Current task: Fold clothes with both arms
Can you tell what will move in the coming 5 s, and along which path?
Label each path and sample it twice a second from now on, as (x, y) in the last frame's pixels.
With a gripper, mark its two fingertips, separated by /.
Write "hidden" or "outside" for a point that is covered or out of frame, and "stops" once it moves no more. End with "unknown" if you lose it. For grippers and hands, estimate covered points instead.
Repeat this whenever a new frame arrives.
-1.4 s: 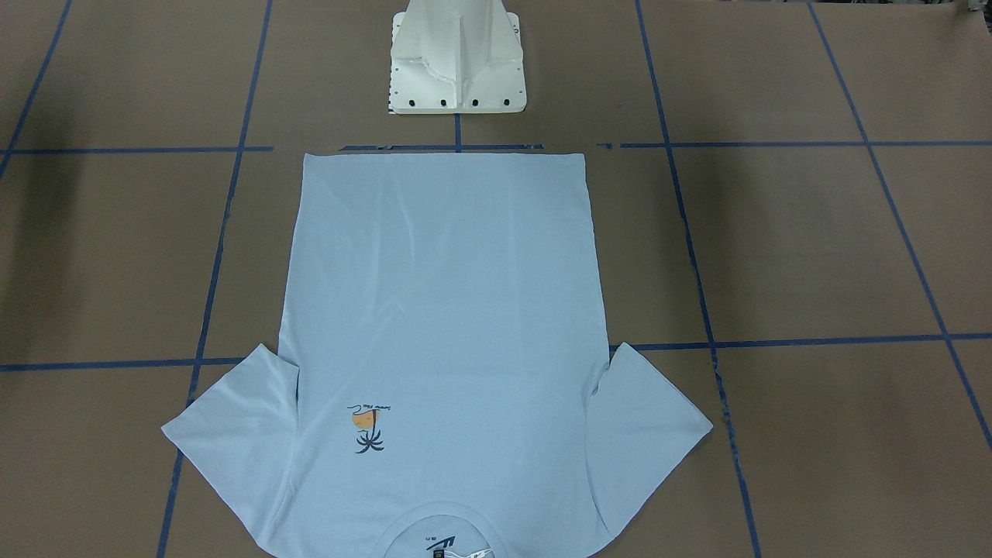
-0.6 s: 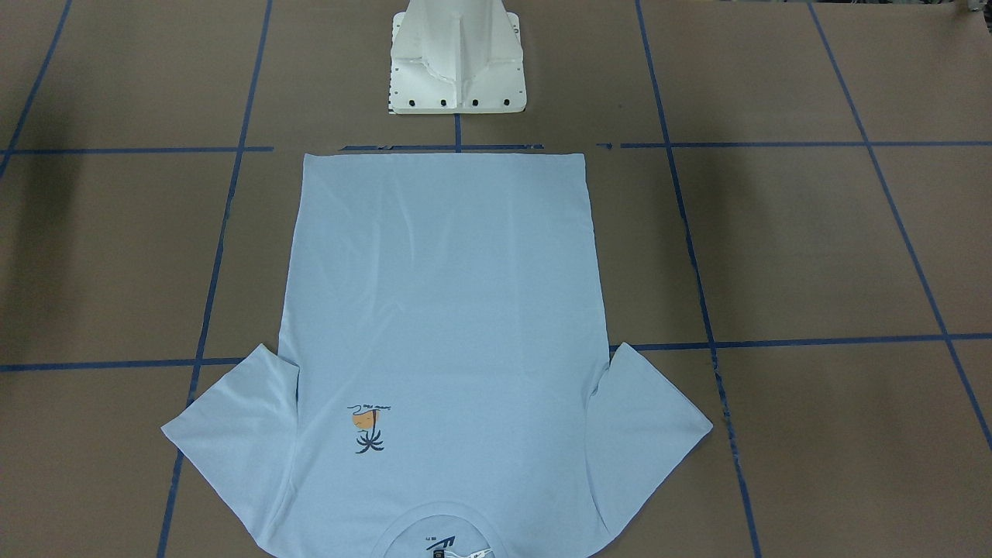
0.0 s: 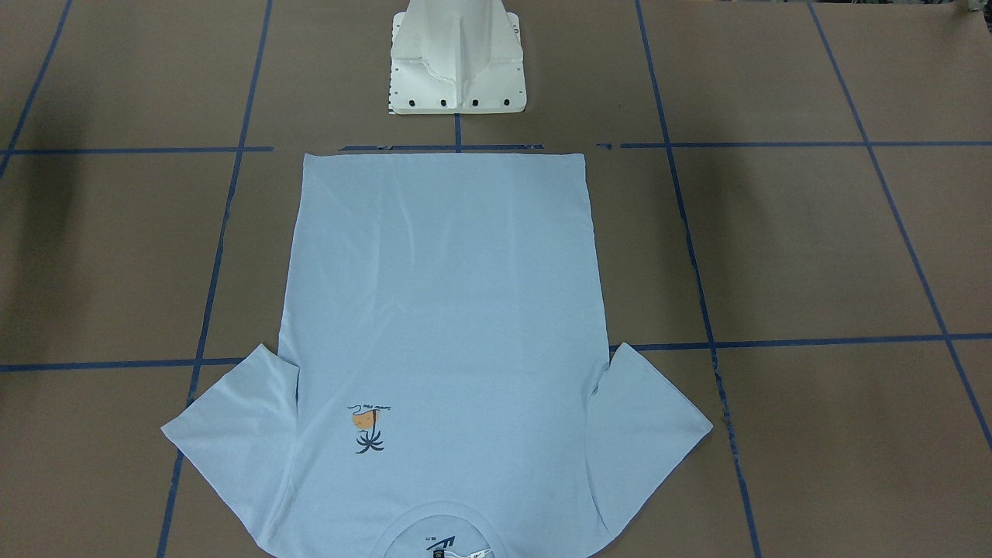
robot's left gripper: outside outside outside outside outside outside outside outside outside/(990, 218) (906, 306)/(851, 288) (778, 391)/(723, 387)
robot's right gripper: outside (44, 306)/outside (175, 399)/(114, 398) (191, 441)/(142, 431) (183, 444)/(152, 436) (172, 437)/(170, 436) (263, 415)/(262, 415) (354, 439)/(354, 439) (402, 424)/(390, 422) (439, 362)/(384, 359) (419, 310)/(365, 311)

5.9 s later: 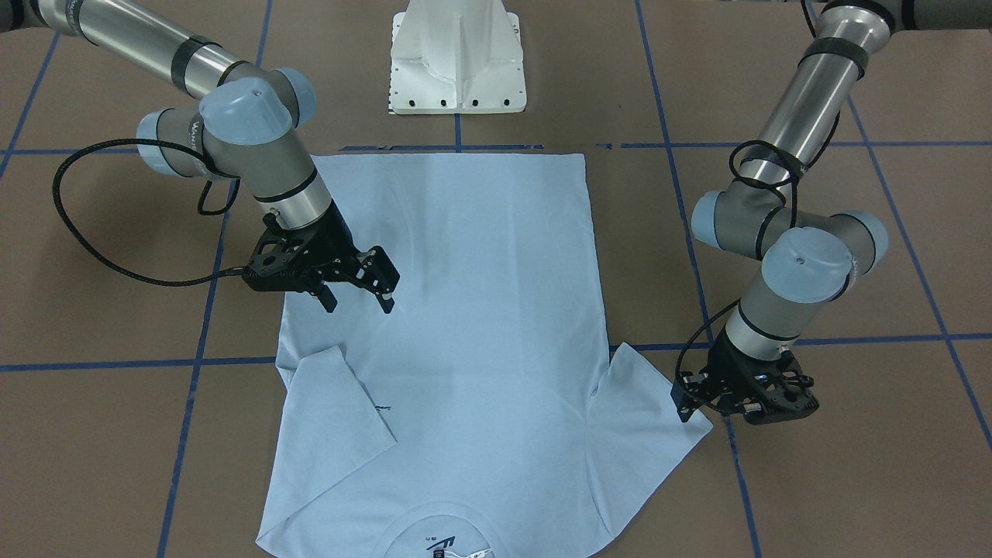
robot's left gripper: (719, 415)/(681, 420) (715, 422)/(685, 426) (715, 425)/(692, 429) (688, 435)/(687, 435) (595, 429)/(594, 429) (536, 413)/(535, 414) (528, 413)/(522, 414) (522, 363)/(488, 368) (543, 314)/(510, 314) (550, 307)/(518, 307) (549, 310)/(517, 310)
robot's right gripper: (389, 311)/(336, 311) (383, 312)/(330, 311) (382, 313)/(329, 312) (380, 315)/(328, 314) (376, 317)/(323, 315) (375, 317)/(323, 315) (375, 317)/(323, 315) (362, 271)/(313, 267) (339, 208)/(298, 197) (324, 180)/(292, 165) (323, 174)/(297, 159)

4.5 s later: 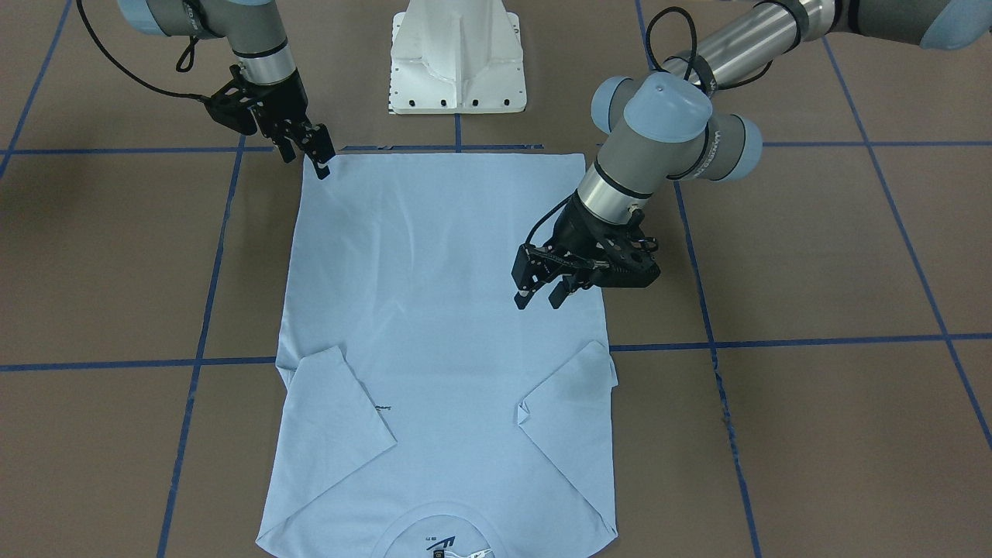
light blue T-shirt: (442, 364) (442, 364) (442, 364) (441, 363) (440, 361) (439, 358) (438, 357) (437, 356) (437, 351) (436, 340) (436, 330)
robot's left gripper: (550, 307)/(518, 307) (549, 310)/(517, 310) (548, 310)/(516, 310) (546, 302)/(514, 302) (554, 190)/(528, 193) (591, 146)/(566, 152) (590, 146)/(566, 153) (584, 151)/(561, 157) (574, 158)/(555, 164) (560, 157)/(559, 158) (541, 117)/(540, 117)
robot's right gripper: (324, 180)/(292, 165) (323, 174)/(297, 159) (320, 168)/(305, 159) (315, 153)/(315, 153) (317, 138)/(316, 138) (315, 133)/(315, 132) (308, 134)/(308, 134) (308, 134)/(307, 134) (309, 134)/(308, 134) (310, 133)/(309, 133) (306, 117)/(305, 117)

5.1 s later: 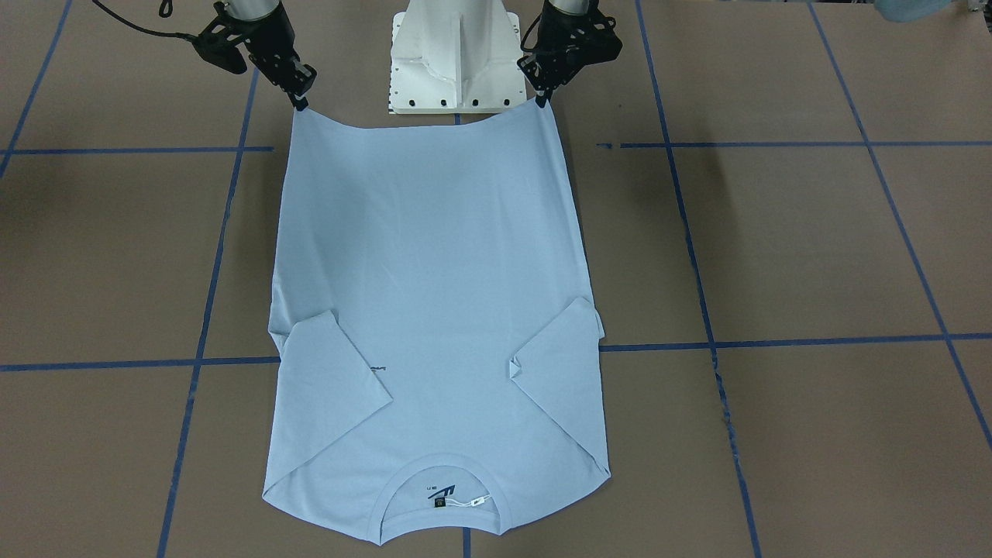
light blue T-shirt: (436, 329) (437, 346) (439, 363) (440, 377) (441, 386) (442, 396) stops
robot's left gripper: (539, 110)/(538, 110) (540, 105)/(540, 105) (576, 215)/(575, 215) (603, 339)/(602, 339) (605, 403)/(604, 403) (616, 418)/(601, 422) (615, 408)/(592, 412) (617, 393)/(593, 395) stops
robot's right gripper: (304, 111)/(303, 111) (294, 112)/(293, 111) (291, 242)/(290, 242) (256, 387)/(255, 387) (263, 454)/(263, 454) (266, 467)/(263, 466) (274, 415)/(253, 408) (281, 326)/(260, 317) (295, 304)/(271, 293) (285, 302)/(262, 291) (280, 299)/(269, 293)

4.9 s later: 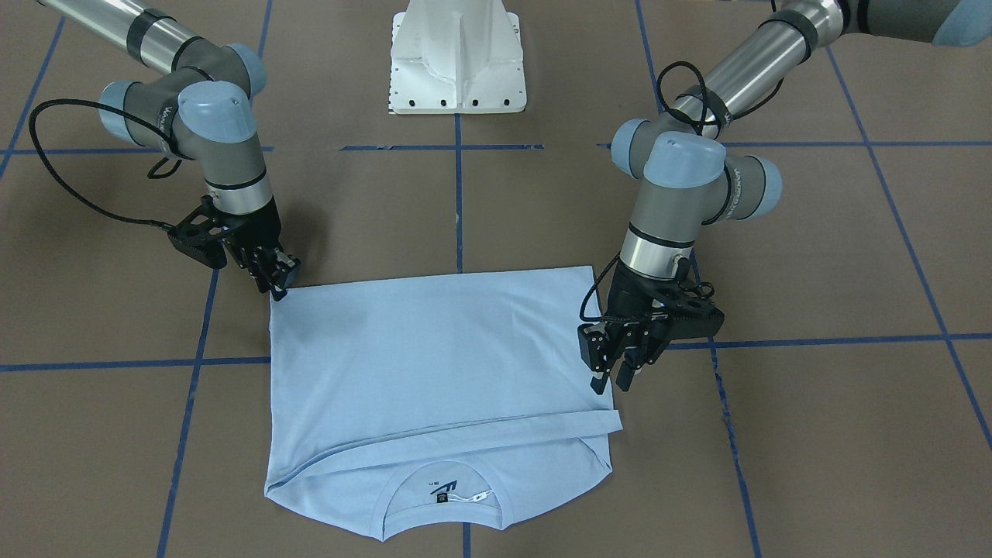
light blue T-shirt: (442, 397) (442, 397) (411, 340) (376, 275) (353, 233) (353, 233) (353, 233) (353, 233) (353, 233) (353, 233) (386, 261)
robot's left gripper: (620, 391)/(596, 394) (621, 391)/(597, 394) (619, 390)/(595, 393) (602, 375)/(578, 377) (576, 320)/(554, 321) (531, 234)/(508, 237) (515, 216)/(494, 220) (513, 221)/(496, 224) (518, 231)/(501, 234) (520, 241)/(512, 242) (554, 278)/(553, 278)
robot's right gripper: (282, 300)/(267, 292) (277, 292)/(277, 292) (257, 244)/(257, 243) (285, 100)/(284, 100) (303, 78)/(286, 72) (275, 134)/(240, 118) (269, 182)/(232, 166) (266, 187)/(229, 171) stops

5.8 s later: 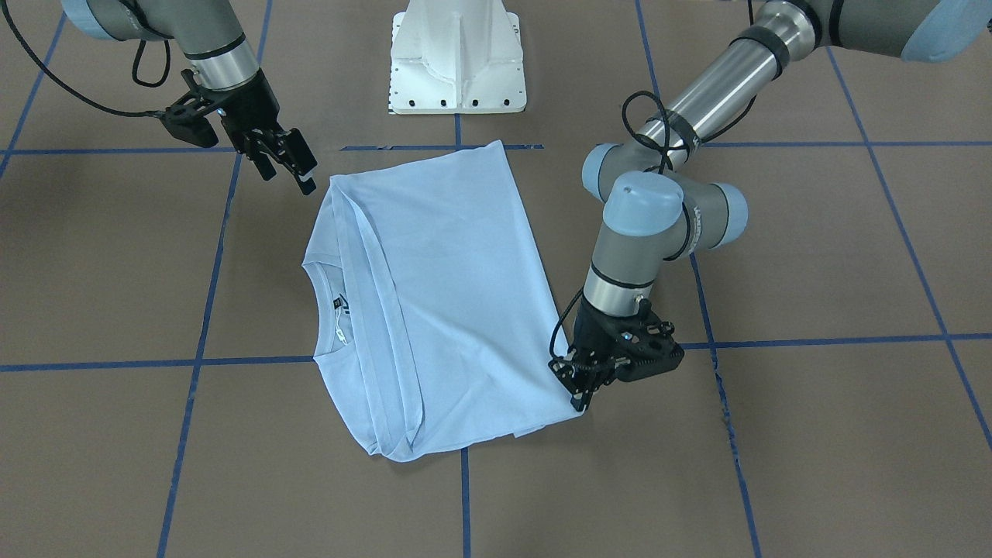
light blue T-shirt: (437, 305) (447, 327) (449, 333) stops
robot's left gripper: (577, 418)/(576, 418) (563, 474)/(562, 474) (552, 425)/(534, 427) (564, 402)/(546, 404) (563, 401)/(544, 402) (563, 401)/(544, 402) (560, 399)/(542, 401) (559, 398)/(541, 399) (555, 390)/(537, 391) (563, 348)/(545, 347) (566, 344)/(548, 343)
robot's right gripper: (315, 195)/(278, 182) (344, 192)/(309, 180) (384, 201)/(347, 192) (408, 210)/(368, 211) (409, 217)/(383, 220) (394, 217)/(394, 217) (369, 212)/(369, 212) (374, 210)/(369, 210) (387, 204)/(359, 203) (385, 207)/(361, 198) (378, 209)/(354, 198)

